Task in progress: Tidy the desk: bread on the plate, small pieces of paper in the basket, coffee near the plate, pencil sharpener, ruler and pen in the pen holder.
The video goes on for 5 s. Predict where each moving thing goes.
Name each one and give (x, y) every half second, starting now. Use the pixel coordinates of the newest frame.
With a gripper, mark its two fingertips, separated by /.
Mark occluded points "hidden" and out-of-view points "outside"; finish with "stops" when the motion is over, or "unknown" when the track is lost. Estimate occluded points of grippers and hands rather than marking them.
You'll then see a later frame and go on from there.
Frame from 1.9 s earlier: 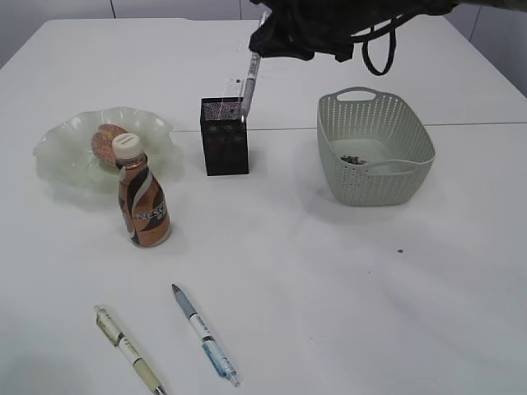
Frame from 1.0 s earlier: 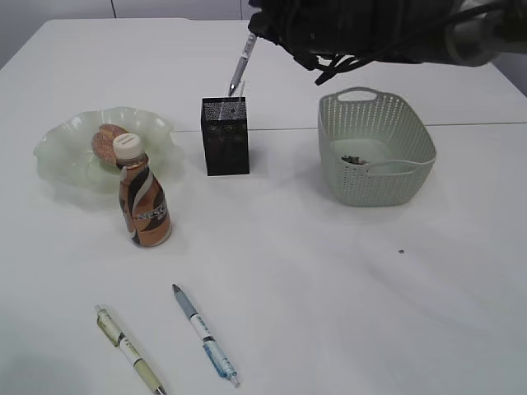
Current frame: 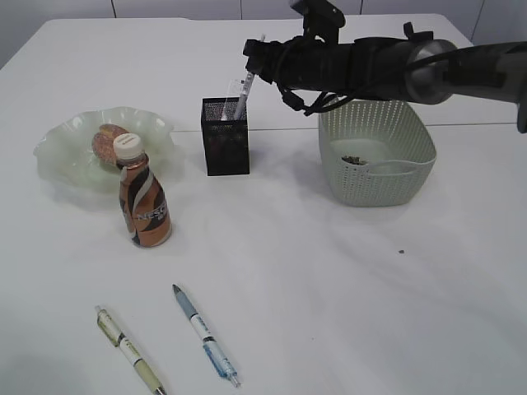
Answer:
grey and white pen: (249, 81) (245, 82) (242, 93) (242, 114) (242, 123) hidden hidden hidden hidden hidden hidden
robot's right gripper: (249, 64)/(255, 67) (242, 65)/(248, 68) (238, 64)/(249, 68) (234, 46)/(252, 53) (237, 31)/(258, 38) (206, 116)/(236, 112) (177, 224)/(209, 210) (124, 311)/(158, 288) (107, 339)/(142, 314) (142, 302)/(174, 282) (190, 349)/(218, 326)

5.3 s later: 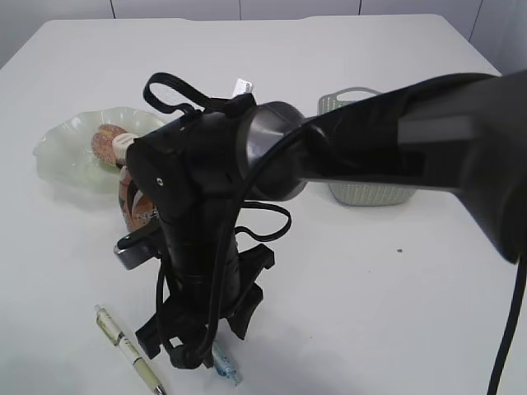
blue and white pen: (205, 335) (205, 335) (205, 335) (205, 335) (204, 338) (199, 333) (194, 309) (211, 228) (254, 166) (273, 153) (275, 152)
robot's left gripper: outside outside outside outside outside outside outside outside outside (31, 248)/(61, 268) (77, 166)/(108, 191)
robot's right gripper: (205, 361)/(232, 337) (207, 374)/(235, 350) (194, 367)/(222, 344) (194, 371)/(222, 349) (202, 372)/(220, 357) (212, 363)/(218, 358) (211, 337)/(216, 332) (225, 257)/(231, 253) (273, 188)/(279, 184) (304, 187)/(310, 182) (306, 187)/(311, 182)

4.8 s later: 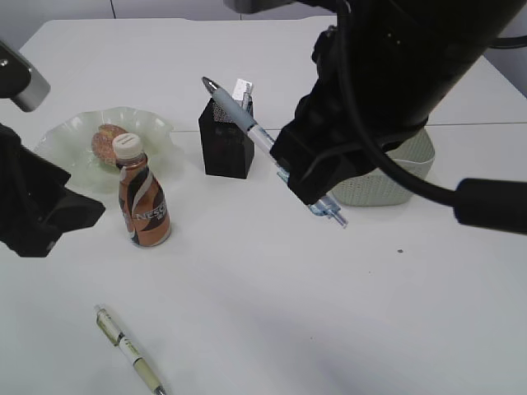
blue and white pen: (274, 152) (275, 153) (273, 154) (271, 156) (271, 159) (272, 159) (272, 159) (266, 161) (250, 166) (230, 173) (214, 182)
robot's left gripper: (65, 191)/(94, 219) (89, 124)/(122, 148) (97, 129)/(133, 151) (131, 107)/(165, 140) (178, 144)/(199, 196) (181, 143)/(195, 191) (182, 143)/(193, 184) (183, 122)/(194, 169) (189, 111)/(200, 158) (202, 129)/(209, 175) (205, 134)/(211, 177)
robot's right gripper: (304, 188)/(310, 183) (306, 188)/(312, 183) (303, 190)/(309, 185) (300, 194)/(306, 189) (300, 194)/(306, 190) (300, 194)/(306, 190) (299, 195)/(305, 190) (292, 200)/(299, 196) (275, 219)/(282, 216) (248, 210)/(255, 207) (230, 216)/(237, 214)

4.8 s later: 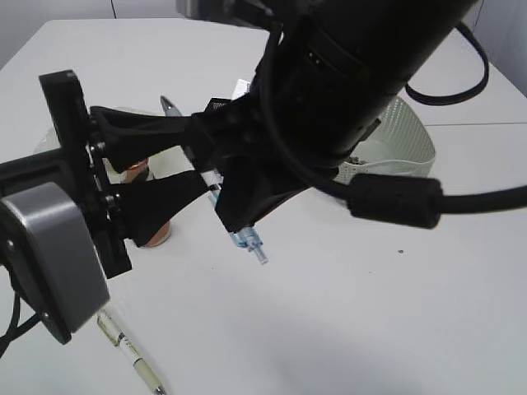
blue and white pen: (214, 180) (214, 186) (214, 192) (209, 168) (205, 144) (204, 96) hidden hidden hidden hidden (212, 35)
robot's left gripper: (204, 132)/(210, 177) (206, 150)/(209, 172) (206, 172)/(206, 180) (205, 170)/(205, 179) (202, 164)/(203, 172) (198, 82)/(202, 91) (220, 26)/(225, 32) outside (246, 24)/(252, 25) (219, 19)/(224, 19) (216, 40)/(221, 40)
robot's right gripper: (232, 216)/(240, 213) (229, 217)/(237, 214) (230, 216)/(237, 214) (217, 220)/(250, 210) (271, 129)/(308, 112) (360, 202)/(393, 180) (430, 275)/(461, 249) (472, 233)/(506, 215) (478, 218)/(512, 200) (467, 204)/(501, 187) (460, 196)/(494, 179)

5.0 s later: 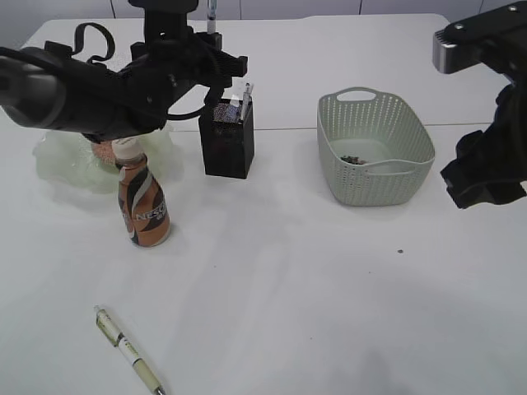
blue and white pen: (212, 35) (222, 41) (229, 45) (227, 46) (228, 45) (228, 54) (228, 64) hidden hidden hidden (218, 123)
robot's left gripper: (216, 40)/(221, 41) (229, 36)/(233, 37) (234, 55)/(239, 56) (231, 57)/(236, 58) (231, 56)/(236, 56) (231, 59)/(236, 59) (233, 78)/(237, 78) (230, 83)/(239, 83) (226, 82)/(243, 83) (224, 44)/(241, 44) outside/(262, 1)
robot's right gripper: (460, 196)/(493, 178) (459, 194)/(492, 177) (458, 193)/(492, 176) (458, 193)/(492, 176) (458, 193)/(492, 176) (458, 193)/(492, 176) (458, 193)/(492, 176) (459, 193)/(492, 176) (465, 193)/(498, 175) (469, 193)/(503, 174) (473, 197)/(506, 178)

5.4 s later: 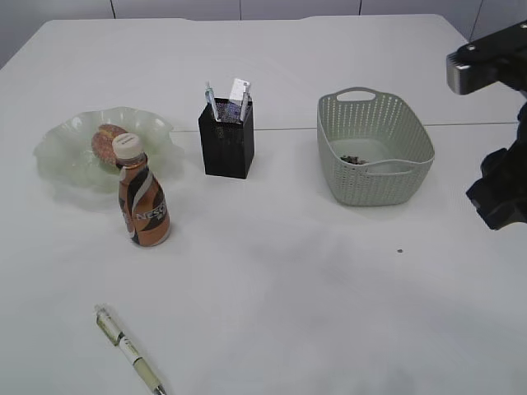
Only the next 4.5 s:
robot's left gripper: outside (128, 27)/(146, 29) (89, 103)/(112, 102) (79, 125)/(106, 119) (71, 223)/(99, 214) (65, 322)/(108, 299) (98, 337)/(137, 312) (100, 349)/(138, 324) (107, 350)/(144, 327) (115, 350)/(150, 328)
robot's right gripper: (492, 216)/(525, 196) (491, 222)/(525, 204) (496, 235)/outside (493, 244)/outside (491, 249)/(525, 232) stops

